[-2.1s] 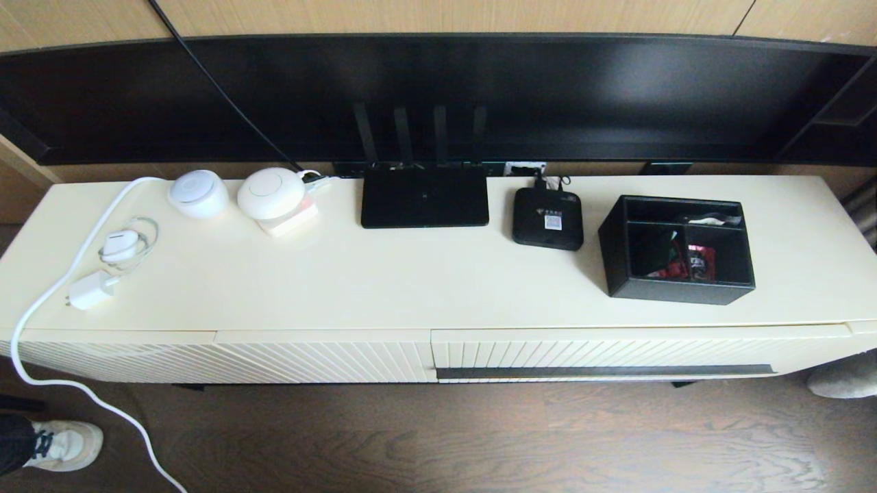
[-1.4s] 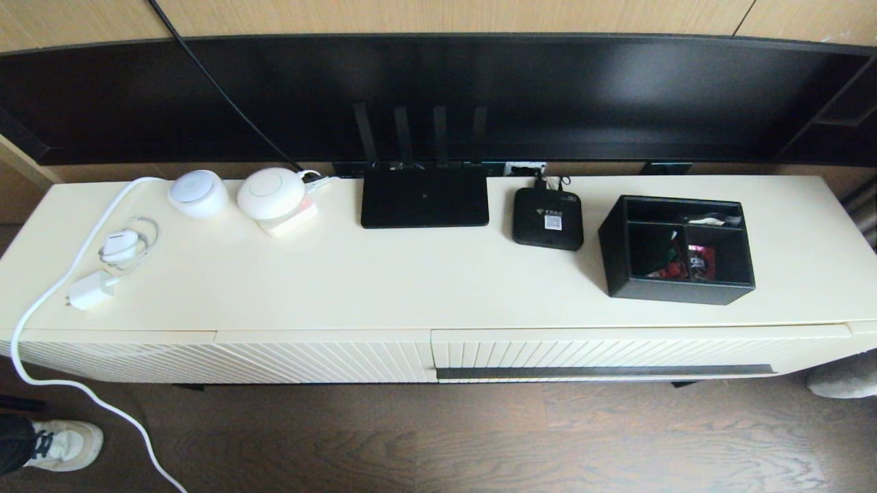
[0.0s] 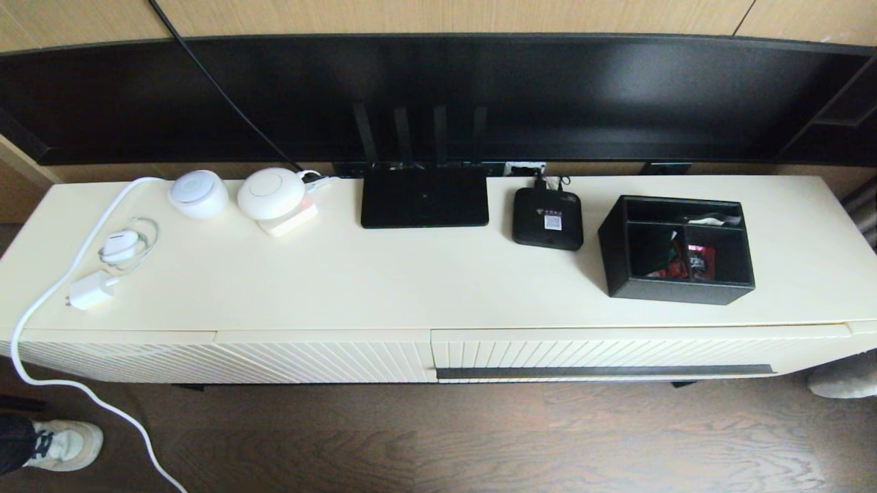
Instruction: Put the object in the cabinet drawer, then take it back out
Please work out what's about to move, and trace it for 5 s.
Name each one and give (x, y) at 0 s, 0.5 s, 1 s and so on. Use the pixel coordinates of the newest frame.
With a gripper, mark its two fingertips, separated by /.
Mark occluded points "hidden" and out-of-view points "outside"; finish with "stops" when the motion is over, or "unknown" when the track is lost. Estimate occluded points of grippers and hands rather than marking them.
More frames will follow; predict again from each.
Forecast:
robot's right gripper: outside outside (811, 249)/(812, 247) (678, 293)/(678, 291) (657, 331)/(657, 330) (669, 342)/(669, 341) (714, 377)/(714, 375) (688, 385)/(688, 383) (672, 412)/(672, 410) (655, 407)/(655, 405) (651, 427)/(651, 394)

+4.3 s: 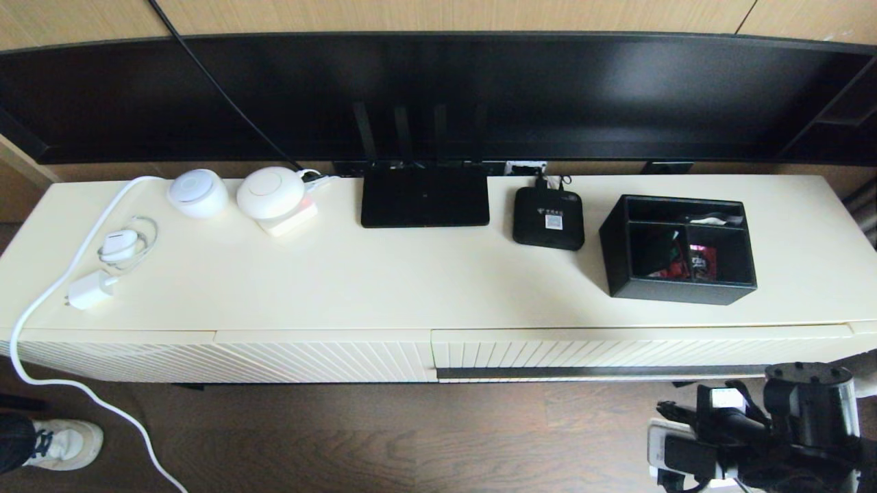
robot's right gripper: (659, 408)/(659, 406) (653, 419)/(653, 402) (646, 439)/(644, 387) (651, 450)/(644, 386) (647, 459)/(638, 392) (641, 453)/(634, 387) (635, 444)/(630, 380) (630, 436)/(626, 374) (631, 438)/(626, 376) (634, 450)/(628, 386) (649, 487)/(639, 417)

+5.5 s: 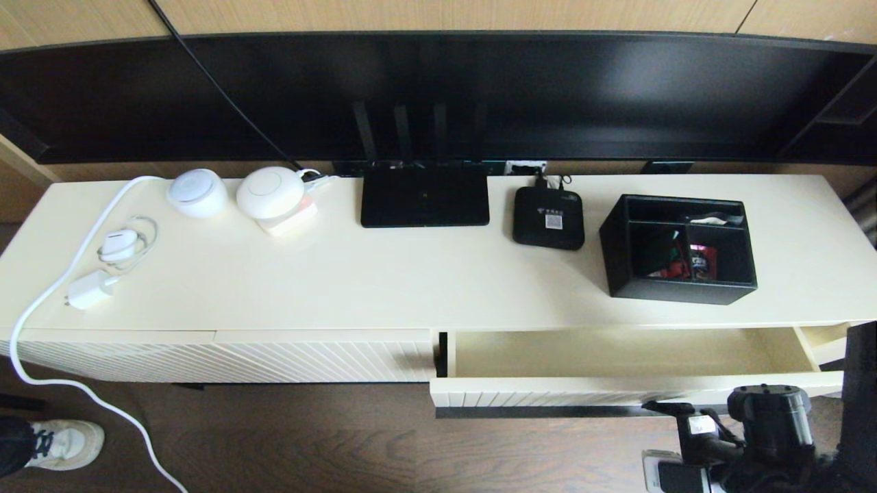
robot's right gripper: (654, 487)/(644, 414) (658, 482)/(649, 407) outside/(665, 416) (697, 484)/(685, 397) outside/(756, 424) (762, 473)/(798, 432) (713, 408)/(714, 407) (685, 377)/(686, 377) (671, 367)/(672, 366) (662, 352)/(664, 352) (654, 347)/(656, 347)

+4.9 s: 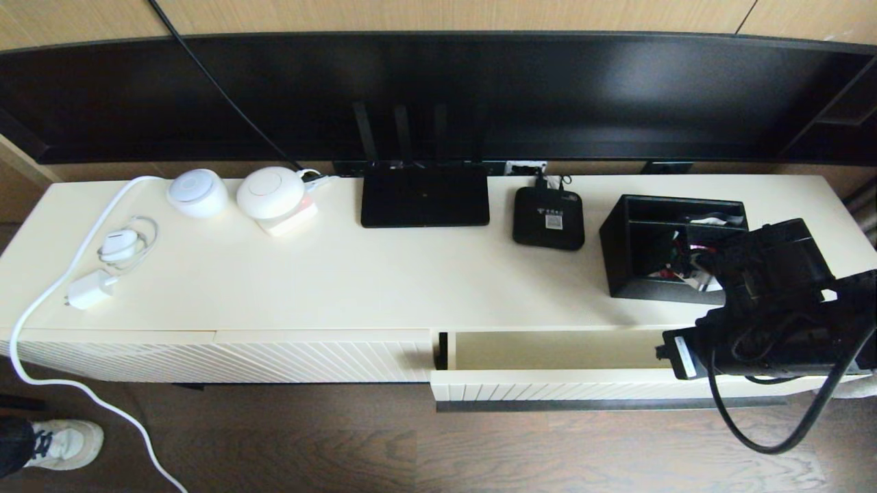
cream drawer with black handle: (634, 362) (634, 362) (635, 363) (638, 375) (640, 385) (643, 399) (644, 406) stops
robot's right gripper: (658, 350)/(659, 350) (651, 346)/(652, 346) (652, 359)/(653, 359) (658, 388)/(660, 388) (669, 425)/(670, 425) (681, 459)/(682, 459) (688, 475)/(689, 475) (687, 432)/(688, 431) (762, 400)/(764, 400) (774, 315)/(776, 314) (711, 284)/(753, 289)

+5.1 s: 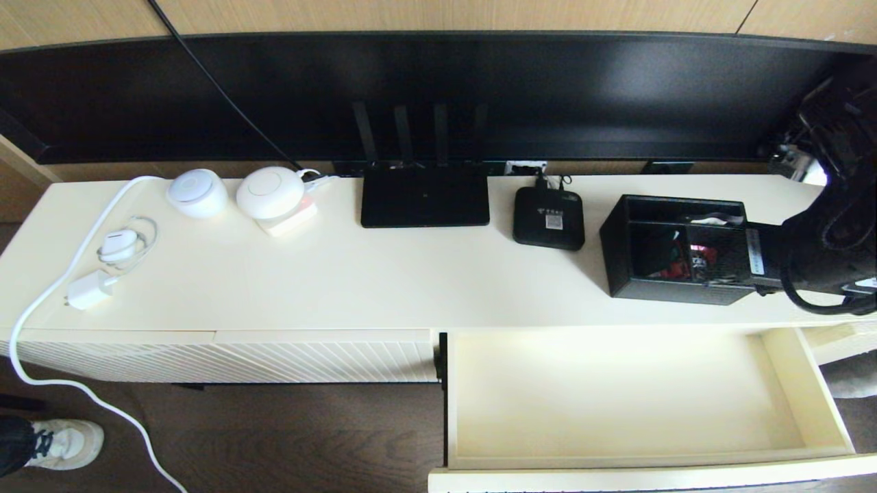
robot's right gripper: (705, 280)/(753, 287) (671, 255)/(740, 273) (671, 258)/(748, 280) (688, 242)/(772, 269) (697, 257)/(787, 279) (703, 279)/(796, 296) (691, 293)/(783, 309) (673, 287)/(759, 305) (661, 289)/(742, 308) (669, 269)/(751, 289) (679, 269)/(763, 291)

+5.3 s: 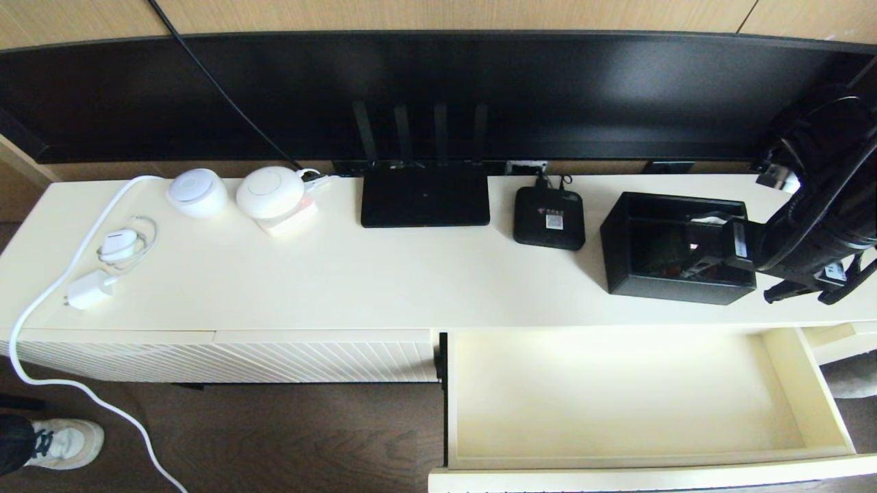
robot's right gripper: (681, 272)/(764, 294) (694, 269)/(780, 292) (692, 280)/(778, 304) (682, 265)/(761, 293) (676, 255)/(752, 284) (662, 249)/(734, 280) (658, 253)/(729, 283) (668, 257)/(745, 283) (675, 256)/(755, 279) (671, 247)/(751, 270) (659, 249)/(736, 273)

